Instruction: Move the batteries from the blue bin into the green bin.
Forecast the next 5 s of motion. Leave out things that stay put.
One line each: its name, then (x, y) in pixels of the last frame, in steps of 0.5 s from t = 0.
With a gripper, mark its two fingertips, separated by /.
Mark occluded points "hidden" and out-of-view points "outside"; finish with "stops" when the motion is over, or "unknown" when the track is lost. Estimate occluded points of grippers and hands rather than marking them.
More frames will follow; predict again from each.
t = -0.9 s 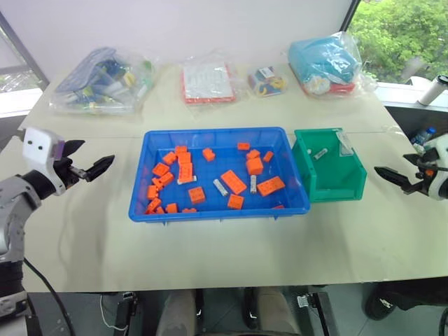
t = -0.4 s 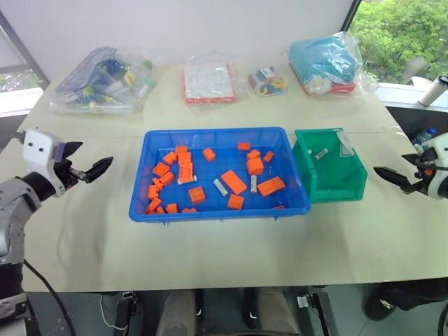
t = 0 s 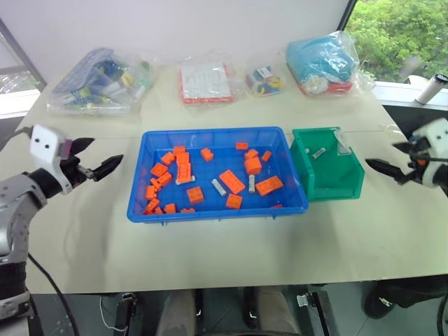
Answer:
grey battery: (186, 180) (186, 180) (185, 180) hidden (183, 178) hidden hidden hidden (187, 169) stops
long orange brick: (186, 172) (186, 172) (183, 172) (182, 171) hidden hidden hidden hidden hidden (197, 158) hidden
left gripper: (95, 139)/(124, 155) (128, 150)/(147, 175) (139, 163)/(155, 192) (137, 160)/(155, 188) (140, 160)/(157, 188) (145, 161)/(161, 189) (146, 161)/(162, 189) (146, 160)/(162, 188) (146, 160)/(162, 188) (153, 160)/(169, 189) (153, 158)/(169, 187)
right gripper: (391, 145)/(365, 160) (257, 121)/(249, 156) (190, 144)/(192, 179) (177, 157)/(184, 183) (174, 161)/(179, 182) (171, 166)/(170, 185) (173, 171)/(171, 186) (179, 167)/(176, 180) (188, 158)/(186, 171) (194, 161)/(190, 174) (181, 164)/(183, 176)

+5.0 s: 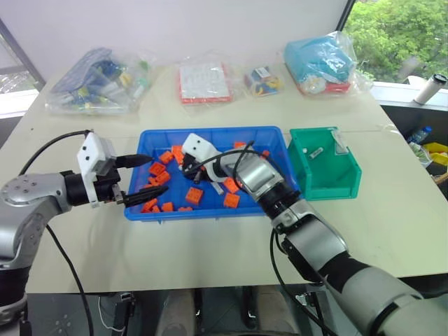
grey battery: (186, 170) (178, 175) (302, 137) (323, 183) hidden hidden hidden hidden (322, 184) hidden hidden
grey battery: (217, 186) (214, 187) (218, 186) (217, 186) (217, 186) (214, 187) (230, 184) (279, 168) (314, 172) hidden hidden
left gripper: (153, 158)/(169, 187) (150, 158)/(167, 188) (184, 165)/(192, 199) (190, 162)/(197, 197) (187, 165)/(194, 200) (184, 163)/(191, 198) (186, 160)/(193, 194) (193, 164)/(198, 198) (198, 167)/(203, 202) (195, 165)/(201, 199) (193, 163)/(200, 198)
right gripper: (181, 164)/(183, 176) (176, 169)/(176, 177) (303, 133)/(297, 141) (337, 140)/(320, 151) (254, 164)/(241, 176) (220, 181)/(208, 193) (238, 177)/(228, 189) (287, 166)/(278, 175) (330, 153)/(315, 161) (289, 165)/(275, 174) (255, 175)/(243, 186)

